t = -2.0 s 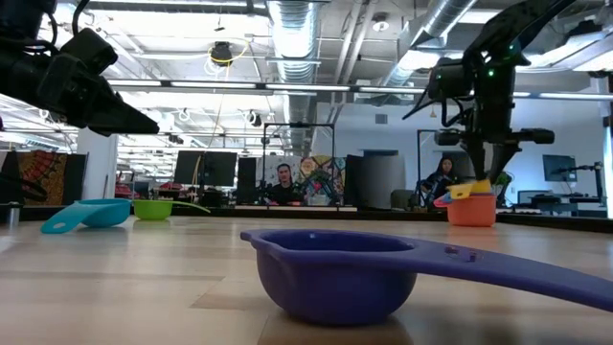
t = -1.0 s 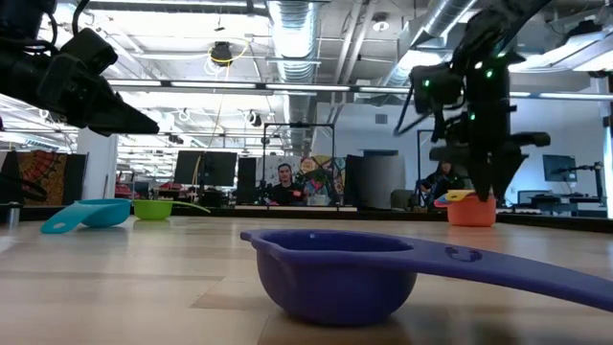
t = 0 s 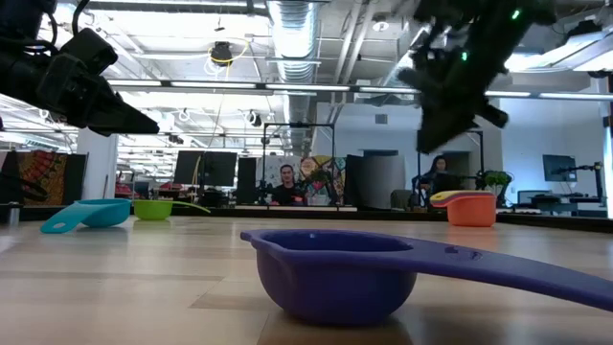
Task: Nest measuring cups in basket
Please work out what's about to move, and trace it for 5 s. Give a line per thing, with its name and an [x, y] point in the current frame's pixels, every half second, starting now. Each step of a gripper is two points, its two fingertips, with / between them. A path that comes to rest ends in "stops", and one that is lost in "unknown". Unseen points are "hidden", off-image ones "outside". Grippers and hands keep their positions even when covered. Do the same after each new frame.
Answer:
green measuring cup: [158, 209] [158, 209] [158, 209] [158, 209] [158, 209] [158, 209] [158, 209] [167, 205] [182, 199] [239, 127] [284, 87]
robot's left gripper: [158, 130]/[155, 128] [158, 130]/[155, 128] [159, 127]/[160, 118] [157, 133]/[160, 126] [141, 149]/[150, 145] [129, 176]/[142, 175] [132, 194]/[145, 196] [135, 211]/[139, 212] [177, 198]/[177, 198] [260, 108]/[260, 108] [299, 78]/[299, 79]
robot's right gripper: [416, 151]/[424, 154] [351, 91]/[356, 98] [354, 92]/[359, 99] [346, 124]/[352, 129] [342, 117]/[348, 122] [341, 117]/[347, 122] [340, 113]/[346, 119] [339, 104]/[344, 111] [339, 103]/[344, 110] [319, 68]/[324, 79] [312, 16]/[318, 60]

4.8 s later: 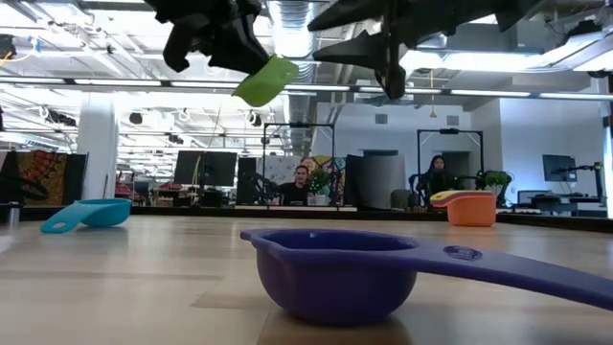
green measuring cup: [265, 81] [306, 90] [320, 81] [334, 88] [387, 124] [447, 161] [478, 168] [480, 177] [473, 179] [468, 181] [465, 189]
robot's left gripper: [281, 77]/[281, 77] [317, 83]/[317, 84] [324, 75]/[324, 75] [327, 68]/[327, 69] [293, 94]/[298, 100] [295, 102]/[302, 105] [294, 104]/[300, 107] [293, 105]/[300, 108] [292, 107]/[298, 110] [289, 109]/[295, 113] [286, 112]/[291, 116]
robot's right gripper: [310, 26]/[316, 55] [322, 51]/[332, 81] [326, 60]/[331, 77] [334, 72]/[334, 74] [415, 117]/[415, 118] [451, 153]/[452, 155] [465, 154]/[465, 158] [468, 163]/[470, 168] [459, 164]/[460, 168] [453, 164]/[457, 177] [434, 167]/[442, 185]

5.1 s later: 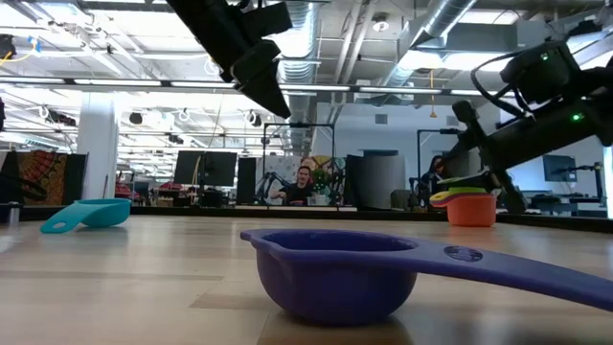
robot's left gripper: [285, 113]/[290, 117] [258, 132]/[262, 137] [246, 137]/[250, 142] [246, 137]/[250, 142] [209, 133]/[214, 137] [106, 171]/[118, 175] [100, 193]/[111, 196] [114, 195]/[121, 195] [119, 193]/[124, 194] [113, 207]/[114, 207] [139, 202]/[139, 202]
robot's right gripper: [432, 168]/[440, 185] [423, 153]/[428, 166] [443, 193]/[447, 198] [454, 195]/[456, 196] [441, 179]/[442, 181] [421, 128]/[421, 131] [418, 110]/[419, 118] [422, 107]/[423, 115] [422, 107]/[423, 115] [423, 104]/[424, 113] [427, 101]/[427, 110]

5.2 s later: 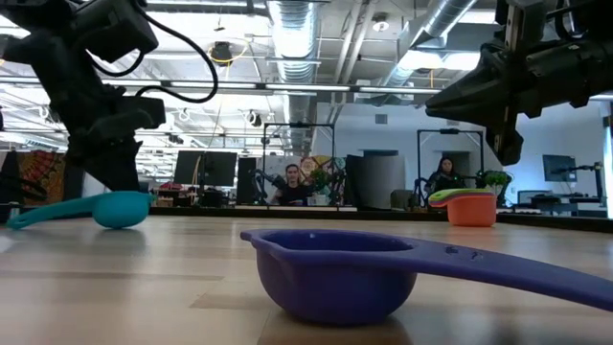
teal measuring cup: [100, 210] [106, 214] [107, 214] [107, 214] [111, 208] [148, 208] [206, 212] [234, 206] [242, 192] [257, 158] [298, 78]
robot's left gripper: [139, 202]/[140, 202] [129, 190]/[135, 190] [124, 186]/[131, 184] [105, 197]/[114, 197] [122, 205]/[123, 205] [199, 180]/[199, 180] [196, 184]/[201, 182] [228, 201]/[238, 197] [219, 225]/[229, 222] [275, 159]/[276, 157] [300, 82]/[303, 78]
robot's right gripper: [427, 101]/[427, 110] [427, 102]/[427, 111] [427, 103]/[428, 111] [427, 102]/[428, 111] [427, 102]/[428, 111] [425, 103]/[426, 112] [429, 100]/[430, 109] [429, 100]/[430, 109] [427, 101]/[428, 111] [387, 105]/[390, 112] [325, 53]/[332, 72]

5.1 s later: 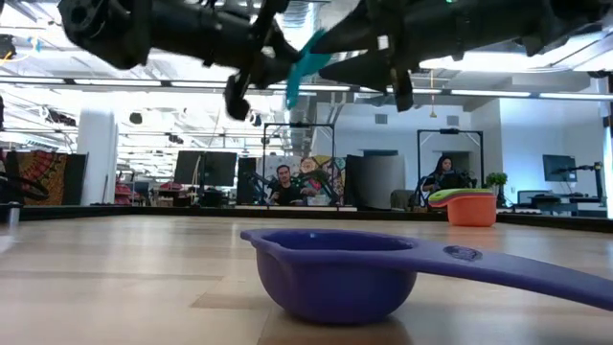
teal measuring cup: [306, 63] [325, 47] [330, 64] [422, 117] [454, 148] [466, 181] [464, 184] [463, 188] stops
robot's left gripper: [314, 69]/[316, 66] [333, 54]/[335, 51] [330, 71]/[336, 62] [325, 94]/[336, 84] [317, 117]/[328, 110] [316, 123]/[326, 116] [316, 122]/[326, 116] [314, 126]/[324, 121] [290, 162]/[299, 161] [276, 183]/[279, 180] [286, 142]/[288, 136]
robot's right gripper: [313, 48]/[323, 73] [314, 51]/[321, 66] [321, 68]/[321, 69] [409, 110]/[409, 110] [441, 139]/[441, 141] [451, 173]/[452, 175] [447, 174]/[450, 179] [440, 159]/[448, 177] [431, 157]/[437, 170] [427, 107]/[428, 115] [404, 81]/[402, 91]

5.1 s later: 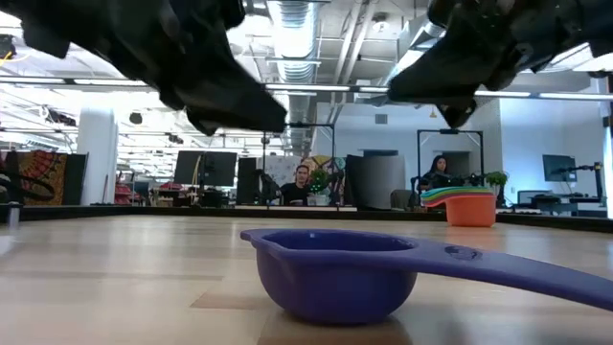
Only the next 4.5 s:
purple measuring cup: [380, 273] [380, 273] [380, 273] [380, 273] [378, 267] [376, 262] [387, 134] [429, 142] [446, 163] [456, 179]
robot's left gripper: [290, 127]/[290, 117] [274, 69]/[269, 43] [251, 49]/[247, 19] [247, 57]/[245, 32] [242, 76]/[242, 61] [241, 80]/[241, 66] [248, 96]/[253, 89] [256, 115]/[264, 110] [259, 124]/[265, 120] [258, 126]/[264, 123]
robot's right gripper: [393, 85]/[390, 94] [370, 64]/[371, 71] [334, 52]/[335, 72] [321, 162]/[312, 174] [340, 209]/[323, 217] [320, 261]/[318, 262] [361, 144]/[361, 145] [431, 144]/[434, 145] [457, 163]/[459, 164] [474, 180]/[480, 181]

